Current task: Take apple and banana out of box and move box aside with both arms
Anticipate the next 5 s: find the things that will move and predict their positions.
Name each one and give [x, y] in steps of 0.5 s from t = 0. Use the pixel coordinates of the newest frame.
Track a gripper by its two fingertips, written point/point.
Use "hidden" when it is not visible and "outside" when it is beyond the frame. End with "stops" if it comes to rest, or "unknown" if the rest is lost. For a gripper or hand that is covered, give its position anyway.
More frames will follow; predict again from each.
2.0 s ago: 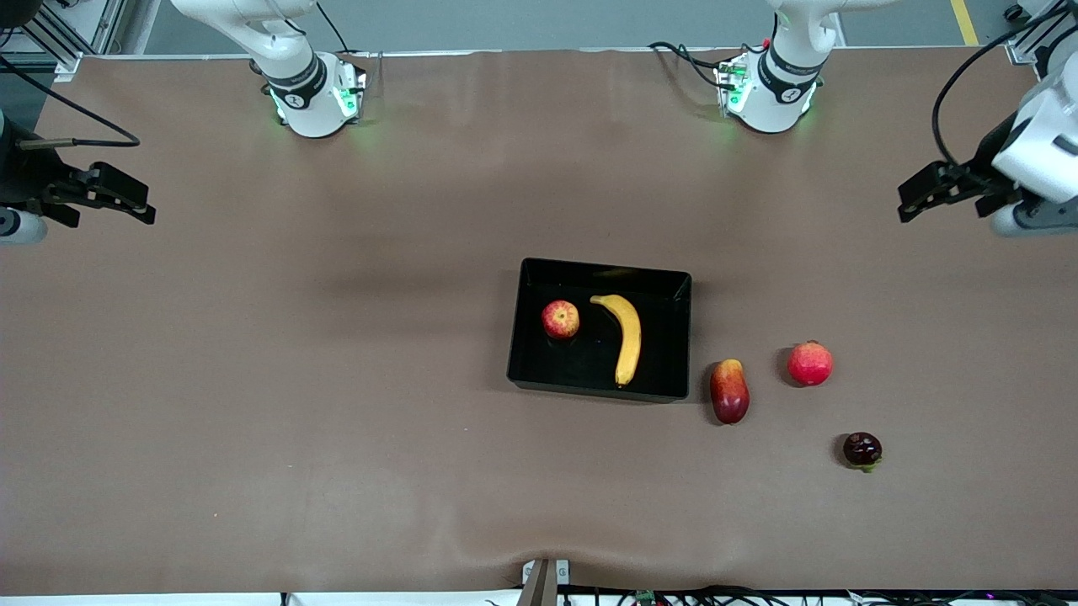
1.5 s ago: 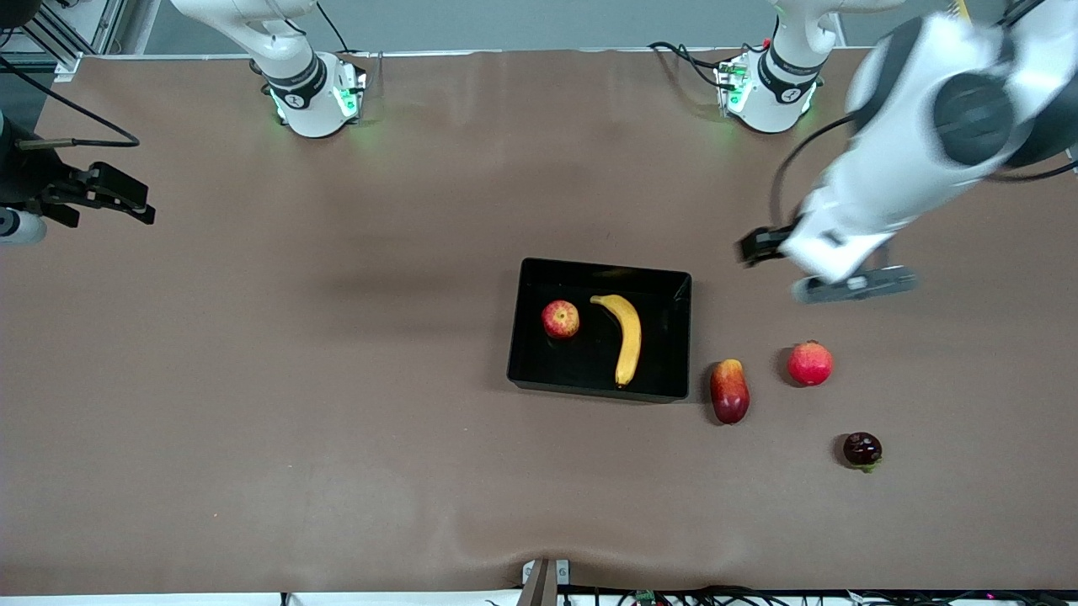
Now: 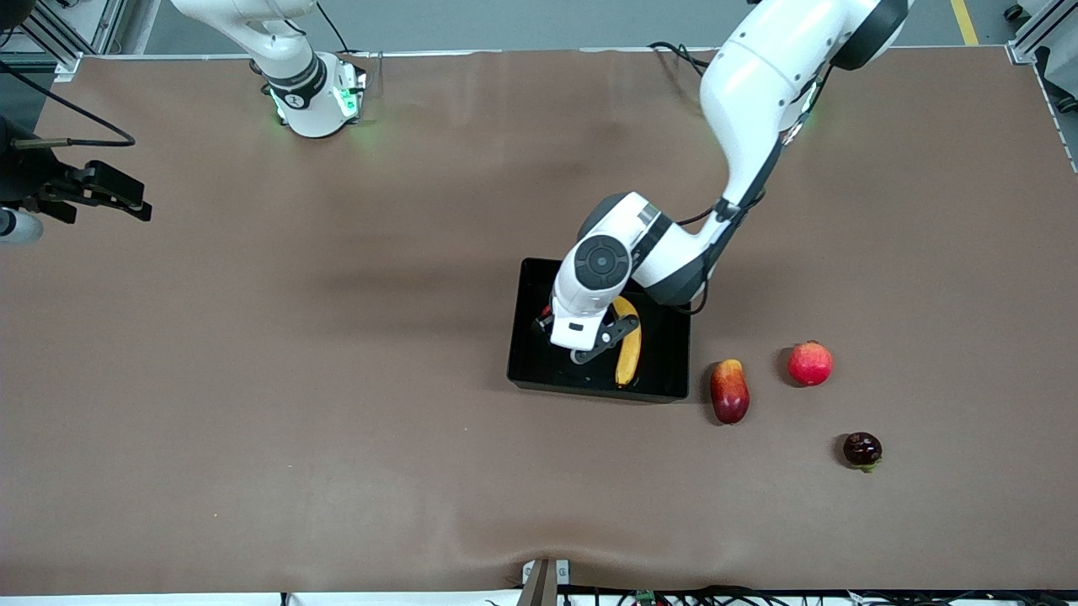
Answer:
red-yellow apple: [561, 318] hidden hidden [641, 325] [767, 320] [846, 328] [870, 350] [869, 371] [870, 385] stops
robot's left gripper: [546, 327]/[583, 303] [541, 327]/[576, 304] [541, 327]/[571, 307] [624, 336]/[658, 312] [760, 329]/[798, 310] [831, 335]/[867, 318] [863, 347]/[899, 338] [846, 374]/[883, 370] [854, 382]/[890, 378] [859, 381]/[907, 375] [781, 342]/[833, 336]
robot's right gripper: [78, 217]/[147, 215] [75, 215]/[144, 213] [86, 215]/[154, 212] [164, 242]/[228, 235] [166, 257]/[229, 251] [168, 267]/[230, 262] [178, 278]/[239, 272] [222, 299]/[280, 290] [236, 304]/[292, 295] [303, 286]/[358, 268] [335, 251]/[389, 227]

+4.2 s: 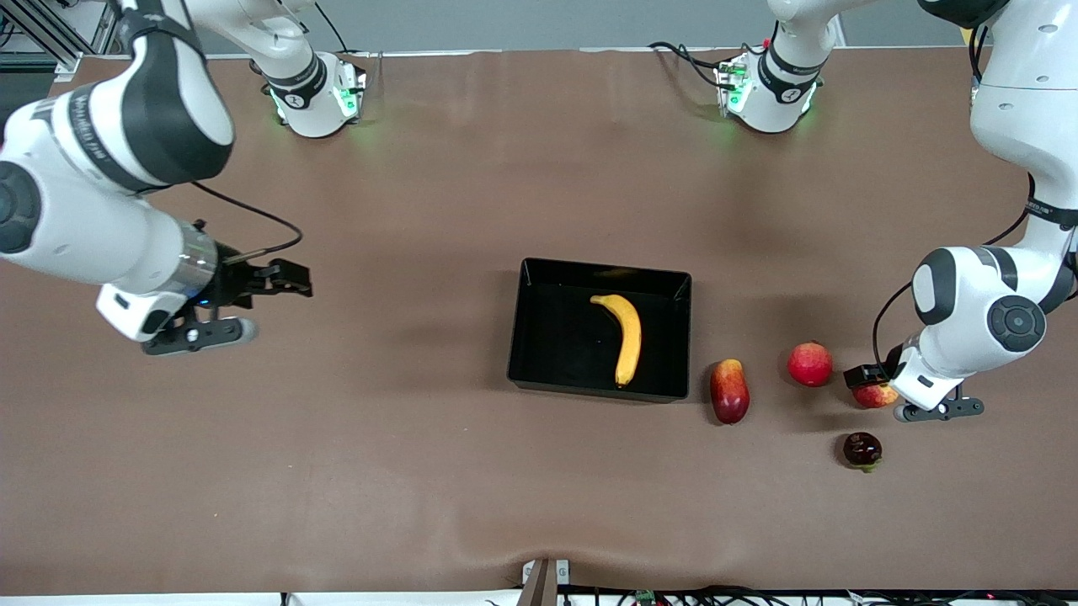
yellow banana: [623, 337] [623, 337] [623, 337] [623, 337] [623, 337] [626, 335] [631, 343] [669, 353] [723, 369] [777, 388] [785, 404]
robot's left gripper: [853, 384]/[896, 379] [852, 367]/[903, 360] [719, 330]/[771, 325] [631, 324]/[677, 311] [617, 327]/[659, 313] [623, 330]/[661, 316] [630, 331]/[648, 325] [635, 331]/[656, 323] [726, 357]/[748, 348] [797, 375]/[819, 367] [781, 400]/[802, 397]
robot's right gripper: [251, 302]/[307, 291] [332, 264]/[386, 242] [324, 255]/[379, 233] [250, 301]/[306, 290] [238, 301]/[291, 295] [241, 300]/[294, 293] [246, 301]/[299, 293] [254, 309]/[307, 301] [330, 295]/[383, 282] [425, 304]/[475, 300] [488, 313]/[535, 316]

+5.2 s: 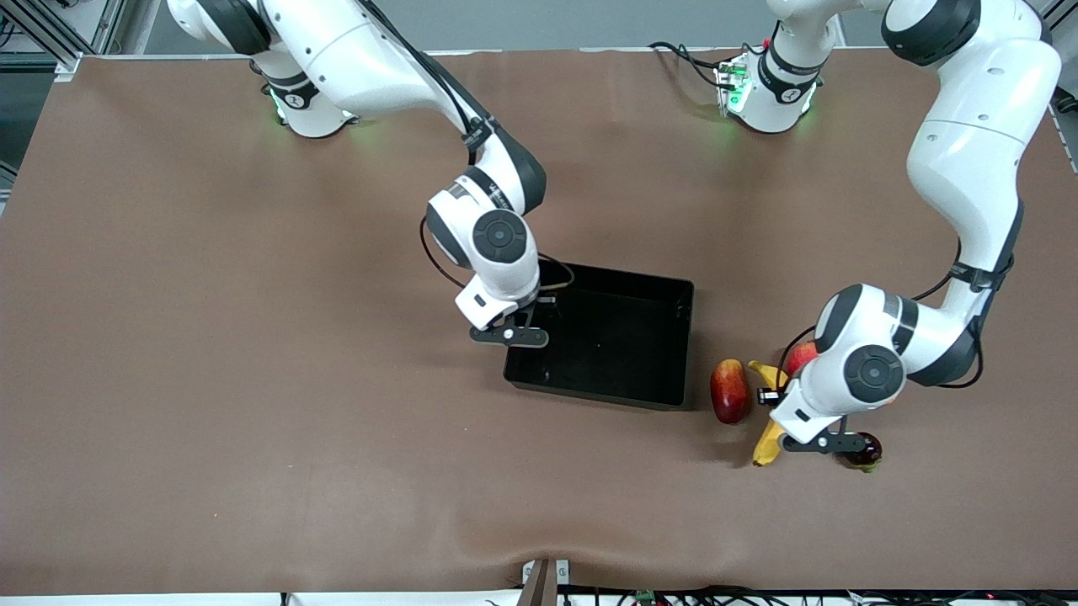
black rectangular box: [598, 333] [598, 333] [583, 345] [568, 356] [491, 354] [364, 345] [279, 351] [228, 367] [229, 379] stops
robot's left gripper: [772, 401]/[794, 400] [769, 411]/[791, 413] [777, 432]/[826, 433] [799, 435]/[856, 433] [906, 378]/[973, 372] [950, 299]/[1027, 291] [933, 254]/[1007, 246] [919, 217]/[991, 210] [916, 210]/[987, 202] [909, 204]/[981, 198] [901, 208]/[972, 202]
robot's right gripper: [497, 314]/[543, 317] [511, 317]/[549, 323] [524, 326]/[529, 327] [504, 336]/[505, 337] [402, 347]/[404, 347] [275, 336]/[277, 336] [172, 340]/[174, 341] [150, 363]/[152, 363] [136, 372]/[149, 372] [115, 377]/[160, 378] [150, 343]/[198, 347]

